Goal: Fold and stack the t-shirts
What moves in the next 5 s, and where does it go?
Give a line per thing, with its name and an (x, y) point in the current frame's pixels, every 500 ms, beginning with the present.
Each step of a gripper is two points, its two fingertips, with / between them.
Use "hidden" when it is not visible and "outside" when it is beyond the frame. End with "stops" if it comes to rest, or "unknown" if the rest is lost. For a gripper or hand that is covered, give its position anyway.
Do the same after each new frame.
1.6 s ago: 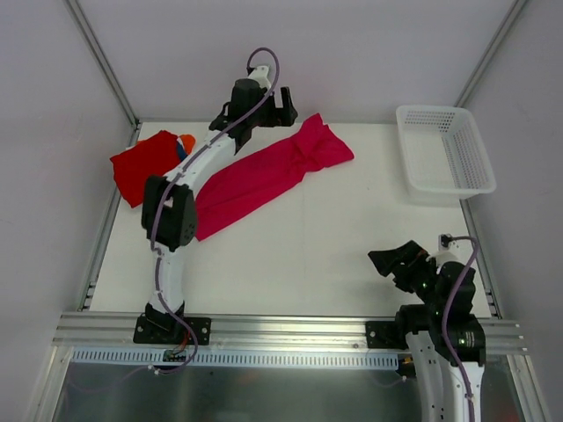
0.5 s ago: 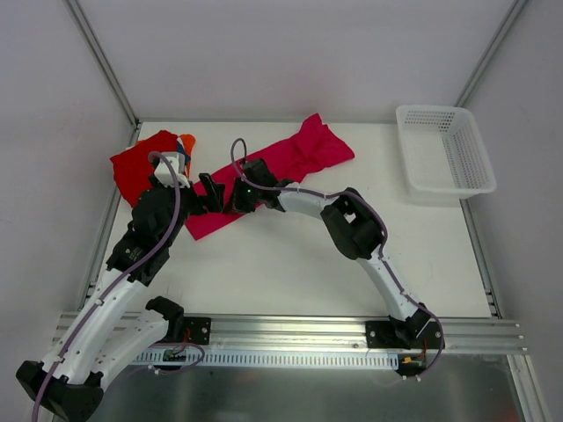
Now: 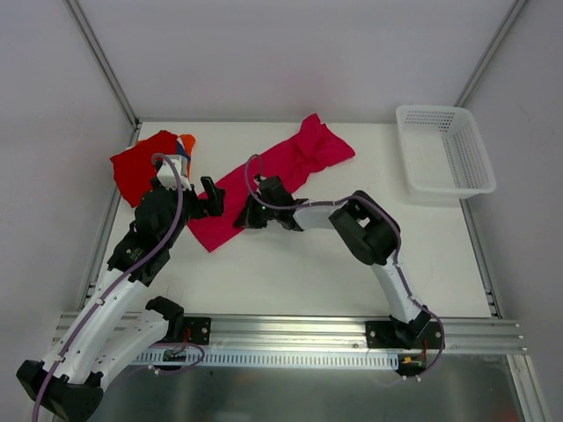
crimson pink t-shirt: (270, 181) (282, 205) (294, 228) (295, 229) (295, 229) (295, 229) (296, 229) (297, 229) stops
robot's left gripper: (190, 188)/(223, 189) (194, 193)/(226, 193) (201, 201)/(232, 200) (222, 223)/(250, 224) (232, 275)/(257, 276) (249, 278)/(271, 277) (263, 286)/(283, 287) (266, 287)/(286, 288) (280, 298)/(281, 298) (283, 300)/(283, 300) (278, 292)/(278, 292)
robot's right gripper: (234, 225)/(234, 225) (273, 264)/(273, 264) (342, 274)/(345, 275) (338, 257)/(368, 264) (315, 284)/(345, 286) (305, 292)/(334, 295) (317, 303)/(325, 304) (324, 302)/(324, 302) (327, 302)/(327, 302) (335, 301)/(335, 301) (330, 285)/(330, 285)

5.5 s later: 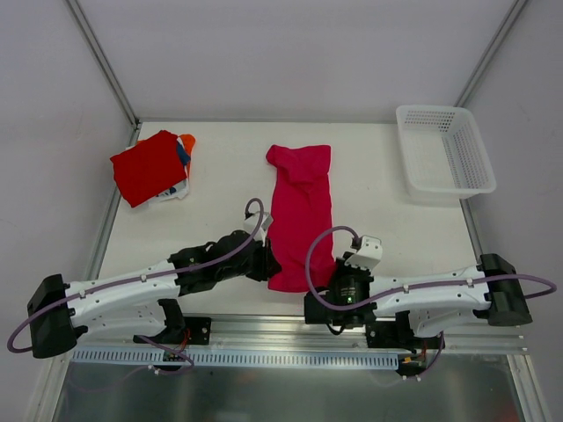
crimson pink t-shirt: (301, 219) (300, 206) (298, 202) (298, 201) (298, 201) (298, 201) (298, 201) (298, 201) (298, 197) stops
robot's left gripper: (279, 266)/(280, 267) (275, 240)/(276, 240) (273, 222)/(273, 222) (264, 215)/(289, 216) (264, 196)/(290, 198) (234, 205)/(261, 209) (216, 222)/(244, 224) (212, 226)/(242, 227) stops
robot's right gripper: (341, 262)/(341, 262) (341, 238)/(341, 238) (331, 217)/(331, 217) (325, 211)/(326, 211) (322, 204)/(350, 212) (296, 215)/(296, 215) (285, 235)/(285, 235) (291, 238)/(291, 238) (291, 234)/(291, 234) (293, 208)/(293, 208) (300, 153)/(324, 158)

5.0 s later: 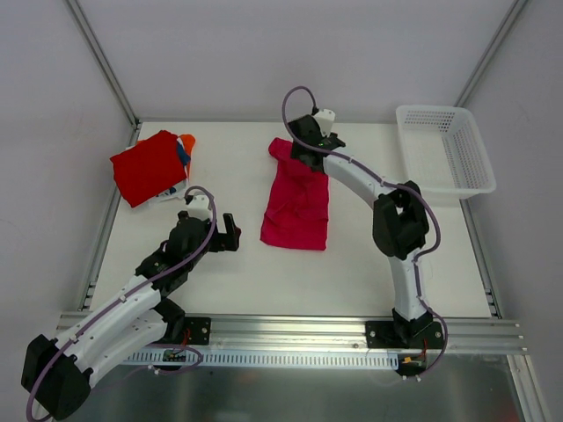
robot's right gripper: (301, 154)/(321, 159) (270, 211)/(294, 211) (278, 228)/(296, 229) (285, 223)/(286, 223) (278, 221)/(294, 222) (264, 218)/(287, 219) (266, 207)/(289, 208) (288, 230)/(306, 232) (290, 225)/(309, 227) (293, 223)/(310, 225) (297, 224)/(308, 225)

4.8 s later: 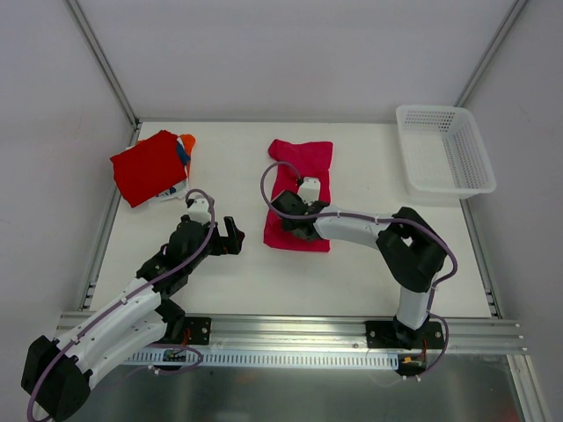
robot's left gripper: (214, 231)/(242, 233) (214, 231)/(242, 233) (214, 231)/(243, 233) (215, 231)/(243, 233) (215, 231)/(243, 233) (215, 231)/(243, 234) (216, 232)/(244, 234) (218, 233)/(246, 236) (223, 229)/(251, 230) (257, 224)/(278, 223) (266, 229)/(281, 224)
robot's right gripper: (293, 223)/(309, 225) (299, 224)/(305, 225) (301, 224)/(304, 224) (300, 218)/(303, 218) (300, 213)/(301, 213) (302, 212)/(302, 212) (299, 177)/(299, 177) (293, 181)/(320, 184) (318, 187)/(349, 192) (321, 235)/(348, 243) (313, 230)/(338, 240)

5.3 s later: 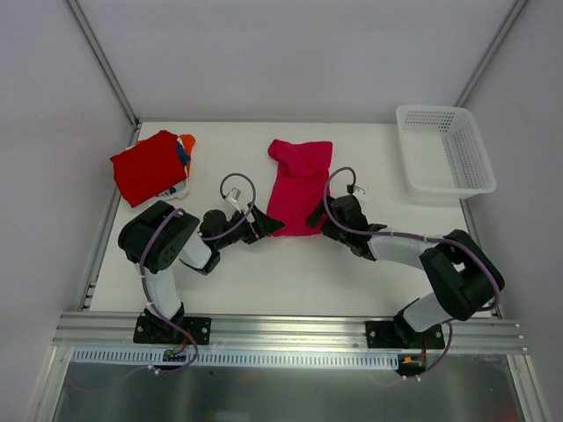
crimson pink t-shirt: (299, 188) (300, 189) (308, 197) (311, 201) (309, 203) (312, 209) (313, 202) (318, 192) (318, 188) (314, 181) (313, 179)
robot's left gripper: (271, 230)/(284, 223) (274, 229)/(285, 222) (273, 232)/(284, 224) (283, 233)/(293, 227) (289, 241)/(290, 241) (289, 241)/(290, 241) (293, 214)/(294, 214) (303, 190)/(305, 190) (303, 172)/(304, 172) (295, 175)/(296, 175) (287, 184)/(303, 176)
robot's right gripper: (308, 219)/(330, 230) (311, 221)/(319, 226) (319, 238)/(320, 239) (321, 242)/(322, 242) (322, 242)/(323, 242) (325, 240)/(326, 240) (327, 221)/(328, 222) (336, 199)/(337, 200) (331, 176)/(331, 176) (314, 166)/(338, 177) (323, 148)/(350, 157)

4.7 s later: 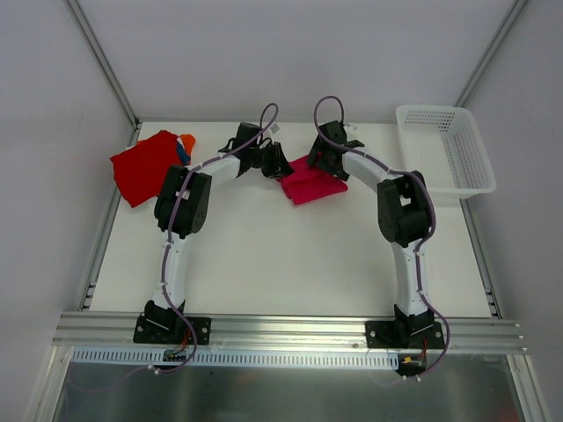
robot's left gripper: (295, 176)/(297, 175) (286, 176)/(302, 170) (251, 126)/(270, 120) (298, 196)/(319, 198) (300, 210)/(320, 211) (302, 208)/(322, 209) (306, 187)/(326, 188) (291, 180)/(312, 180) (266, 140)/(288, 137) (274, 148)/(295, 145) (254, 181)/(277, 173)
robot's right gripper: (314, 164)/(338, 175) (331, 132)/(359, 142) (355, 169)/(388, 181) (366, 220)/(367, 220) (381, 228)/(381, 228) (375, 231)/(375, 231) (374, 231)/(374, 231) (373, 233)/(373, 233) (373, 236)/(373, 236) (373, 242)/(373, 242) (379, 244)/(380, 244)

